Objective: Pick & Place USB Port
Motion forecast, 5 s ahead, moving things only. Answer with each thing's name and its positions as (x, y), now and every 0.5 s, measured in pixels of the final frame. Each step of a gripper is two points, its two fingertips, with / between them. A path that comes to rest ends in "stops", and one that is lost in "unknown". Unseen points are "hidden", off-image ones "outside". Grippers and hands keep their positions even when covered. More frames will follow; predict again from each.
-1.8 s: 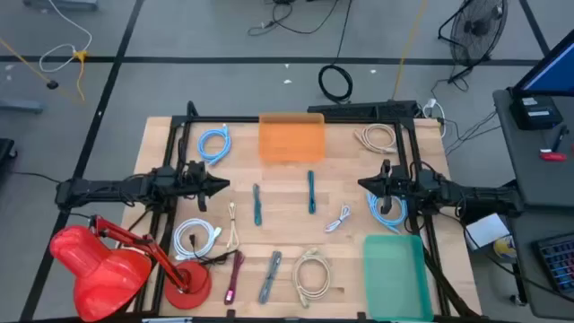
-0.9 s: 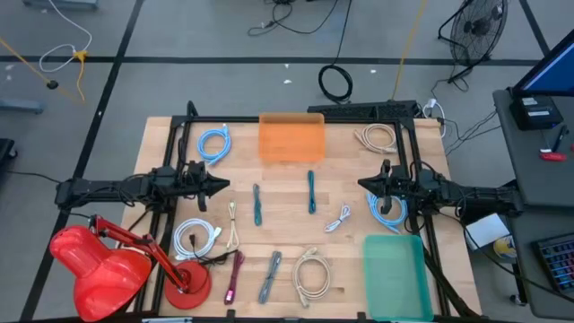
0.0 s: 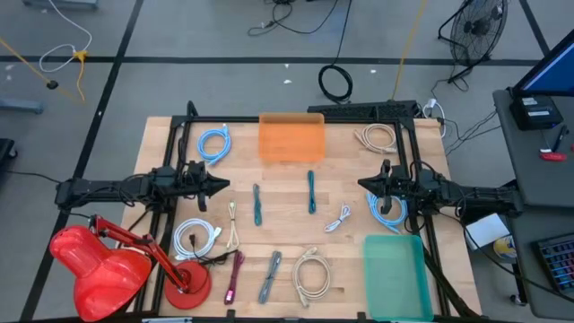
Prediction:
robot's left gripper: (231, 183)/(231, 185) (231, 183)/(231, 185) (231, 181)/(231, 182) (202, 139)/(202, 140) (201, 135)/(201, 136) (213, 128)/(213, 129) (212, 116)/(213, 117) (215, 123)/(216, 124) (199, 184)/(199, 185) (180, 189)/(181, 191) (201, 229)/(200, 230)
robot's right gripper: (356, 185)/(356, 185) (356, 184)/(356, 184) (361, 173)/(361, 173) (381, 143)/(381, 143) (385, 140)/(385, 140) (384, 141)/(384, 141) (396, 131)/(394, 129) (378, 132)/(376, 128) (372, 136)/(369, 133) (369, 138)/(367, 135) (361, 142)/(360, 139)

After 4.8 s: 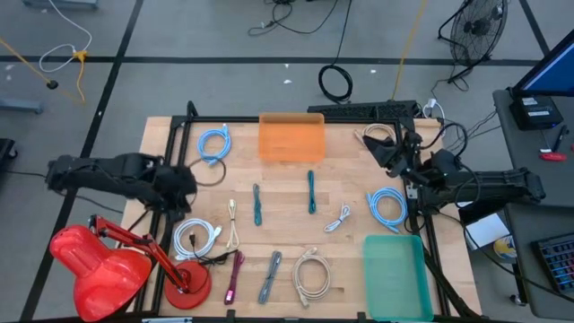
robot's left gripper: (190, 212)/(191, 213) (199, 253)/(198, 254) (197, 251)/(196, 253) (210, 225)/(210, 227) (196, 222)/(197, 224) (189, 228)/(192, 230) (181, 230)/(192, 238) (184, 233)/(195, 242) stops
robot's right gripper: (365, 140)/(363, 137) (358, 143)/(357, 140) (355, 145)/(354, 142) stops

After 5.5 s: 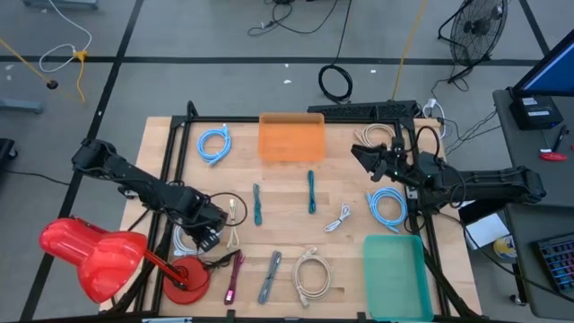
black lamp power cord: (212, 262) (211, 261) (211, 261) (211, 262) (211, 262) (211, 262) (211, 268) (203, 277) (198, 290) stops
robot's left gripper: (193, 238)/(198, 243) (192, 236)/(197, 241) (192, 239)/(197, 243) (190, 236)/(198, 243) (197, 241)/(199, 243) (196, 243)/(198, 246) (203, 246)/(205, 250) (205, 256)/(206, 260) (208, 267)/(207, 270) (208, 266)/(207, 273) (213, 247)/(213, 257)

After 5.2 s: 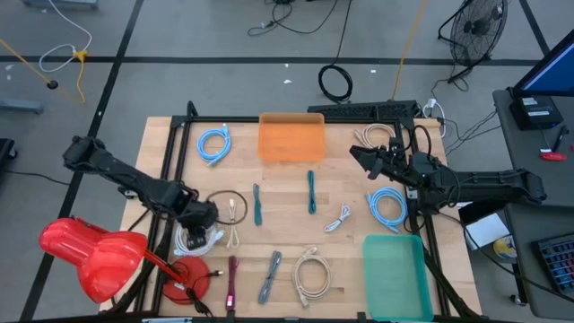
white coiled cable: (196, 238) (196, 238) (196, 238) (196, 238) (196, 238) (196, 238) (198, 239) (202, 240) (206, 230) (223, 203) (263, 160)
robot's left gripper: (200, 229)/(202, 238) (194, 211)/(198, 219) (192, 214)/(198, 225) (192, 213)/(198, 224) (192, 213)/(196, 225) (193, 213)/(195, 226) (196, 216)/(198, 228) (198, 222)/(199, 224) (201, 211)/(202, 213) (208, 195)/(209, 197) (254, 156)/(255, 157)

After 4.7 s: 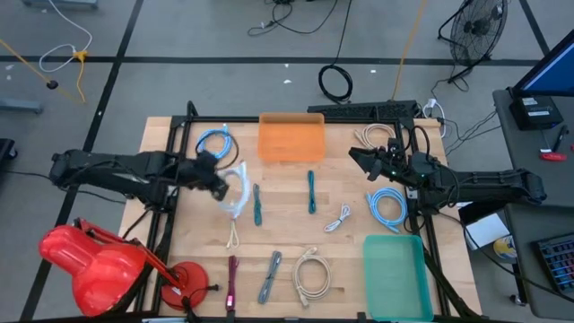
white coiled cable: (233, 189) (281, 146) (309, 129) (304, 129) (304, 135) stops
robot's left gripper: (224, 180)/(226, 181) (270, 139)/(271, 139) (297, 130)/(298, 130) (291, 129)/(292, 130) (291, 133)/(293, 133) (292, 135)/(293, 135) (291, 136)/(293, 136) (288, 135)/(294, 136) (311, 129)/(311, 130) (313, 151)/(313, 151) (310, 153)/(310, 153)
robot's right gripper: (349, 151)/(351, 149) (347, 155)/(349, 153) (347, 158)/(348, 155) (346, 160)/(348, 157) stops

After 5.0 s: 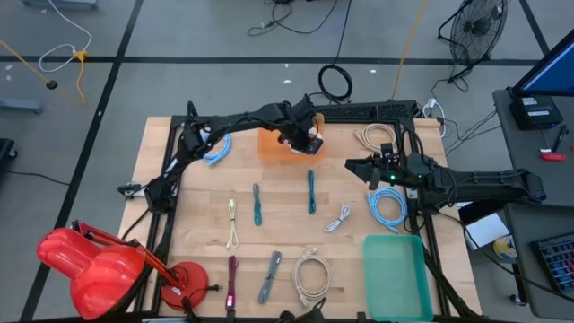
robot's left gripper: (310, 153)/(310, 153) (306, 153)/(306, 153) (304, 152)/(304, 152) (304, 154)/(304, 154) (306, 154)/(306, 154) (307, 150)/(307, 150) (306, 153)/(306, 153) (306, 155)/(306, 155) (307, 154)/(307, 154) (300, 142)/(300, 142) (278, 141)/(278, 141)

